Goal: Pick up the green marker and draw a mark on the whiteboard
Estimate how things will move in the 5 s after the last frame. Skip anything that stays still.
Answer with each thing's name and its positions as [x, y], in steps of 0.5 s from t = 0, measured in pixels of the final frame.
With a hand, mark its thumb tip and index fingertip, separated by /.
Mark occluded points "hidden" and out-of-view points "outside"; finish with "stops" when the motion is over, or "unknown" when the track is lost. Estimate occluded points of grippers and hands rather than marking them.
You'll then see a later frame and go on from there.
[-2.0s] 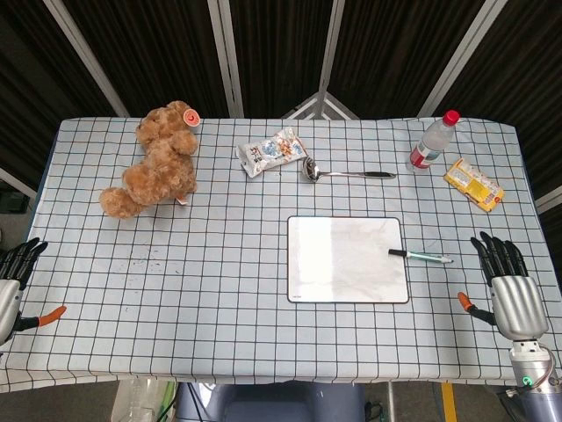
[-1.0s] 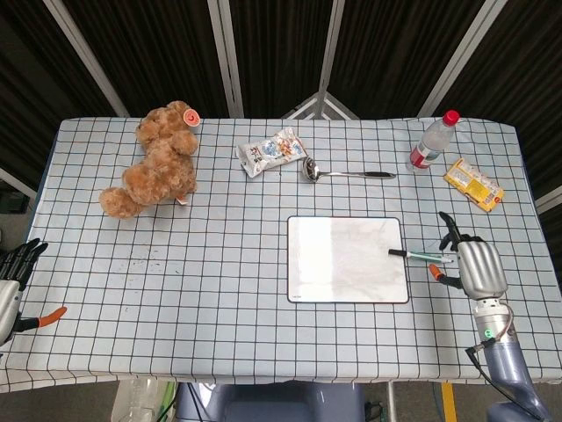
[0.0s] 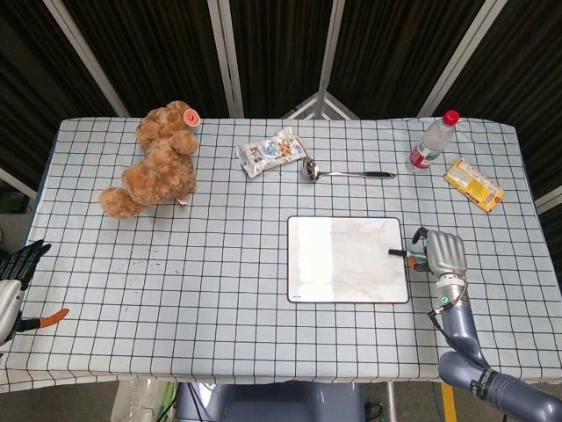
green marker with black cap: [421, 256] [421, 256] [421, 256] [421, 256] [420, 254] [418, 250] [403, 225] [405, 205] [400, 211] [392, 216] [381, 226]
right robot hand: [409, 258]/[414, 242] [413, 261]/[417, 246] [421, 261]/[424, 249] [426, 261]/[428, 252] [428, 260]/[430, 251] [428, 256]/[429, 248] [407, 232]/[409, 223] [400, 219]/[407, 209] [393, 226]/[401, 217] [385, 229]/[393, 222] [376, 238]/[383, 230]

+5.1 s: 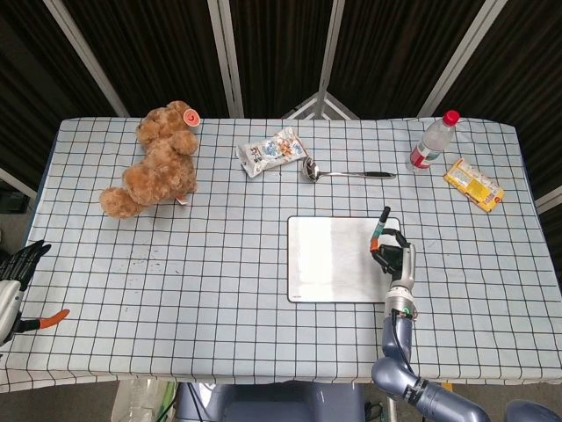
green marker with black cap: [379, 228] [376, 231] [376, 232] [371, 232] [358, 231] [340, 224] [332, 222] [339, 230] [344, 233] [347, 234] [350, 233]
right robot hand: [374, 239]/[381, 231] [373, 242]/[378, 234] [374, 243]/[378, 235] [370, 244]/[375, 236] [360, 243]/[364, 235] [342, 235]/[345, 228] [334, 232]/[337, 223] [341, 241]/[344, 232] [346, 243]/[349, 235] [349, 243]/[352, 236] [352, 243]/[354, 236]

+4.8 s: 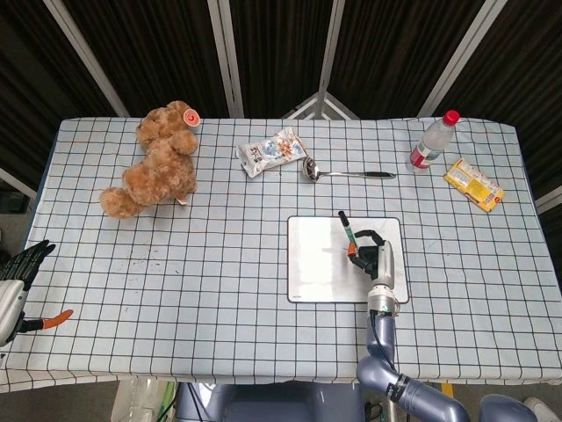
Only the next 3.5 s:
green marker with black cap: [350, 233] [348, 234] [337, 239] [331, 237] [353, 229] [395, 237] [399, 250] [396, 256]
right robot hand: [351, 243]/[354, 236] [350, 245]/[353, 237] [340, 250]/[342, 242] [335, 247]/[338, 238] [360, 237]/[361, 228] [406, 244]/[407, 235] [411, 255]/[411, 247] [414, 254]/[425, 239]

